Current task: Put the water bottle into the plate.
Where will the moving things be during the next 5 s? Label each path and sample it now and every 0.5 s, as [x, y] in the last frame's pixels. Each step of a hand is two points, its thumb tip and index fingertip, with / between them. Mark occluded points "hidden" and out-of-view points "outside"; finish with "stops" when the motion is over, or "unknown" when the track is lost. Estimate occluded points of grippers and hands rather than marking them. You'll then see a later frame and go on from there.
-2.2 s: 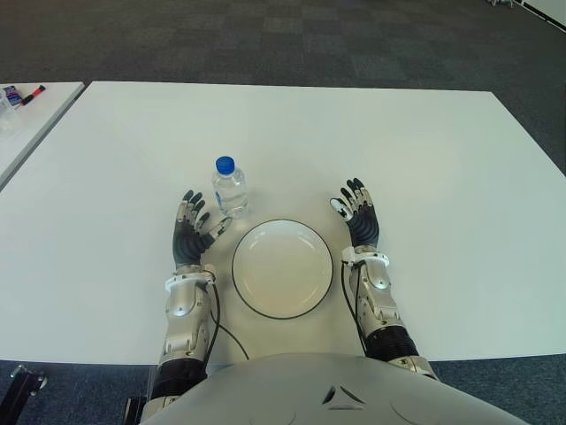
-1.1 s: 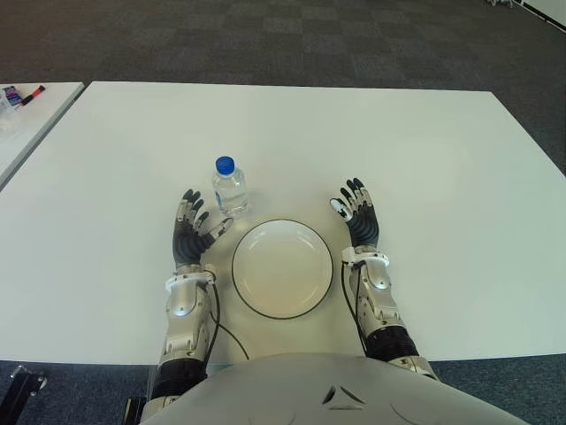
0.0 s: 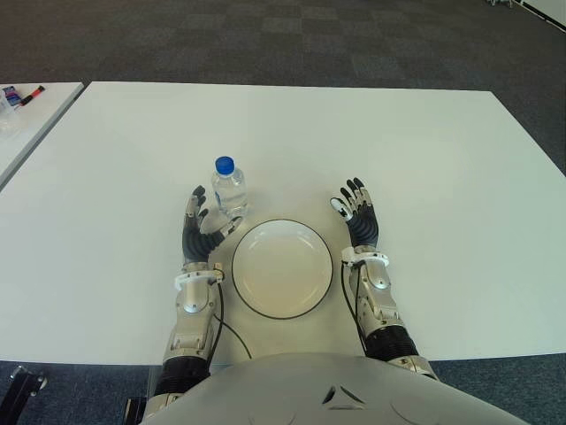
left robot hand: [241, 217]/[201, 186] [245, 220]/[206, 187] [248, 223]/[212, 188] [249, 224]/[214, 189] [249, 224]/[214, 189] [249, 224]/[214, 189] [248, 222]/[212, 188] [247, 220]/[209, 188] [245, 219]/[206, 189] [241, 218]/[201, 189] [236, 217]/[196, 188]

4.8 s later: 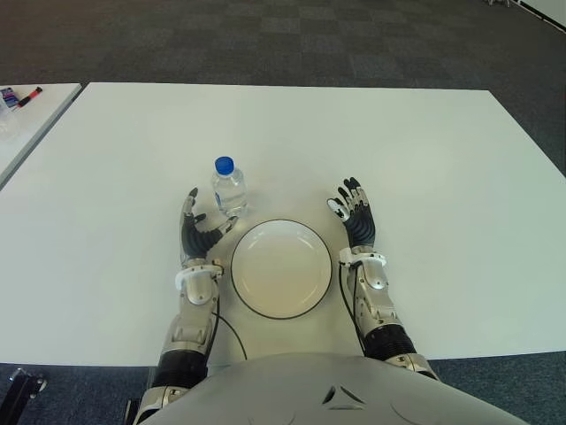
left robot hand: [237, 217]/[196, 188] [235, 217]/[195, 188] [234, 215]/[195, 187] [236, 212]/[195, 184] [241, 209]/[200, 181] [245, 208]/[207, 177] [247, 209]/[208, 177] [248, 210]/[209, 177] [249, 210]/[210, 177] [249, 207]/[211, 174] [250, 203]/[213, 171]

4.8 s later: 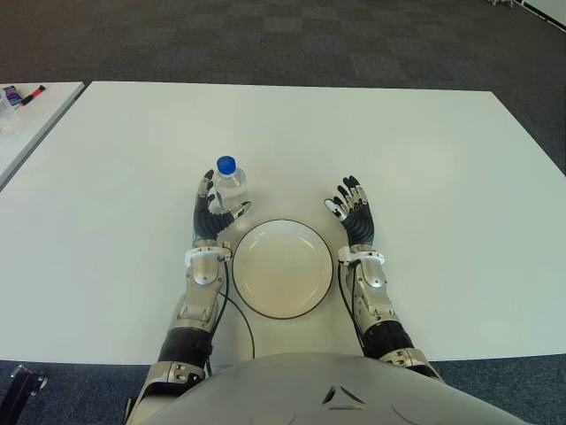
left robot hand: [250, 203]/[212, 170] [250, 203]/[213, 172] [250, 200]/[212, 169] [249, 199]/[212, 167] [250, 199]/[212, 167] [251, 197]/[215, 165] [253, 194]/[218, 162] [254, 194]/[220, 163] stops

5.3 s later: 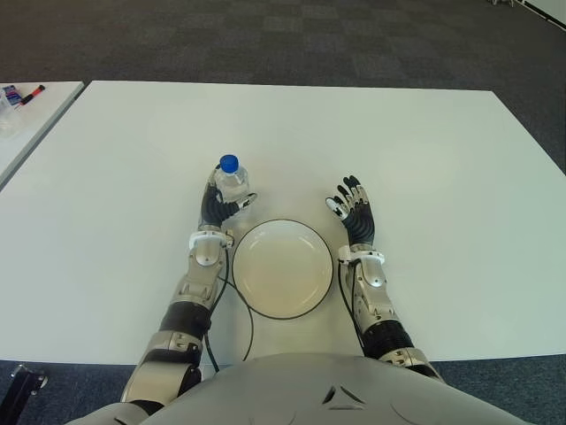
clear water bottle with blue cap: [233, 188] [233, 187] [233, 187] [232, 183] [232, 181] [233, 181] [233, 181] [232, 180] [230, 176] stops
left robot hand: [256, 194]/[223, 164] [256, 193]/[225, 167] [255, 193]/[228, 170] [244, 191]/[235, 175] [245, 190]/[236, 175] [246, 190]/[237, 174] [245, 189]/[236, 174] [245, 188]/[236, 173] [245, 184]/[233, 169] stops

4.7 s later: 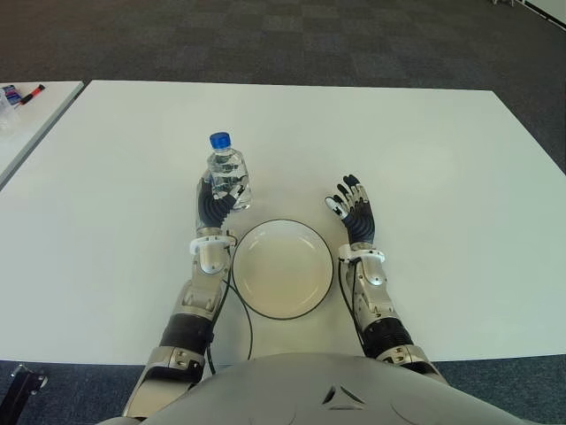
clear water bottle with blue cap: [229, 174] [232, 176] [232, 181] [229, 190] [232, 198] [238, 208] [250, 215] [260, 219] [268, 219] [274, 216] [273, 212]
white plate with dark rim: [282, 269] [282, 269] [282, 269] [282, 269] [282, 269] [282, 269] [282, 269] [282, 269] [285, 267] [290, 262] [291, 259]
left robot hand: [244, 184]/[233, 166] [249, 184]/[236, 168] [251, 187]/[236, 173] [249, 198]/[233, 181] [253, 207]/[238, 189] [260, 218]/[245, 200] [272, 225]/[257, 207] [280, 228]/[266, 211] [286, 229]/[274, 211] [291, 227]/[279, 207] [289, 223]/[279, 204]

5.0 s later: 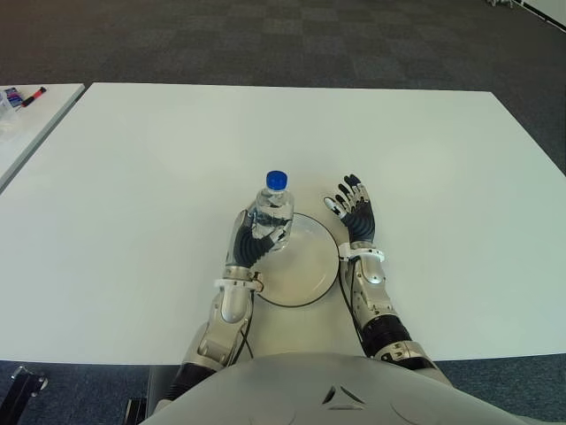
clear water bottle with blue cap: [273, 212] [272, 211] [272, 210] [273, 210] [274, 210] [275, 210] [276, 212] [279, 220] [278, 227] stops
left robot hand: [289, 223]/[279, 204] [288, 222]/[278, 202] [287, 221]/[276, 201] [289, 221]/[275, 199] [291, 222]/[274, 196] [293, 222]/[272, 194] [295, 227]/[271, 192] [298, 232]/[269, 181] [297, 233]/[267, 172] stops

